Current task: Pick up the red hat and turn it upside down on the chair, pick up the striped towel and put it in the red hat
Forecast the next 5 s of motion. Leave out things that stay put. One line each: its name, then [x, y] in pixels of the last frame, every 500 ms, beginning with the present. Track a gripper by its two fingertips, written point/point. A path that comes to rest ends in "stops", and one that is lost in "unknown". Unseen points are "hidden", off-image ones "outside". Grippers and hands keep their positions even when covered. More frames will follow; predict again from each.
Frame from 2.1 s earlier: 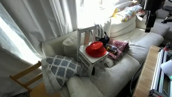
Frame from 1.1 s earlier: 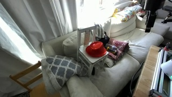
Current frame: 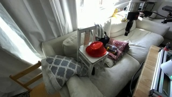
gripper: [128, 33]/[126, 36] [116, 39]/[114, 38] [111, 42]/[108, 41] [111, 42]/[108, 41] [111, 46]/[108, 43] [108, 48]/[105, 44] [105, 49]/[103, 44] [106, 49]/[103, 44] [106, 50]/[104, 45] [105, 50]/[104, 47] [104, 49]/[104, 48]

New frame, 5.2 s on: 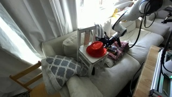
red hat: [96, 49] [96, 48] [95, 47] [93, 44] [93, 43] [95, 40] [98, 39] [100, 41] [98, 43] [96, 45] [94, 46]
gripper: [104, 48]/[104, 48] [104, 44]/[103, 44] [102, 39]/[102, 38] [99, 35]/[99, 35] [99, 35]/[99, 35] [97, 31]/[97, 31] [101, 34]/[101, 34] [103, 38]/[103, 38] [99, 47]/[99, 47] [95, 48]/[95, 49] [94, 46]/[95, 50]

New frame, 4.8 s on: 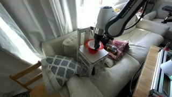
gripper: [95, 47]/[95, 50] [94, 42]/[95, 48] [102, 29]/[104, 33] [103, 27]/[106, 31] [106, 23]/[106, 27] [105, 24]/[103, 28] [104, 25]/[101, 28] [104, 27]/[100, 30] [101, 29]/[98, 31] [100, 30]/[97, 32] [99, 30]/[98, 31]

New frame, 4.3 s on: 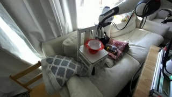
grey and white striped towel: [99, 31] [100, 31] [100, 31] [100, 29] [100, 23] [103, 22] [105, 22] [107, 22] [108, 24] [105, 30] [102, 36]
gripper: [100, 29]/[97, 31] [99, 30]/[97, 31] [99, 30]/[99, 30] [99, 25]/[99, 25] [100, 18]/[100, 18] [104, 18]/[103, 18] [106, 19]/[106, 19] [106, 18]/[106, 18] [113, 16]/[113, 16] [112, 22]/[112, 22] [104, 31]/[104, 31]

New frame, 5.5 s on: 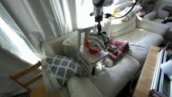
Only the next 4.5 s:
grey and white striped towel: [99, 40] [96, 42] [95, 43] [96, 44] stops
gripper: [100, 35]/[100, 35] [96, 37]/[96, 37] [93, 40]/[93, 40] [94, 43]/[94, 43] [94, 46]/[94, 46] [94, 47]/[94, 48] [94, 40]/[95, 42] [97, 28]/[99, 30] [106, 8]/[107, 9] outside

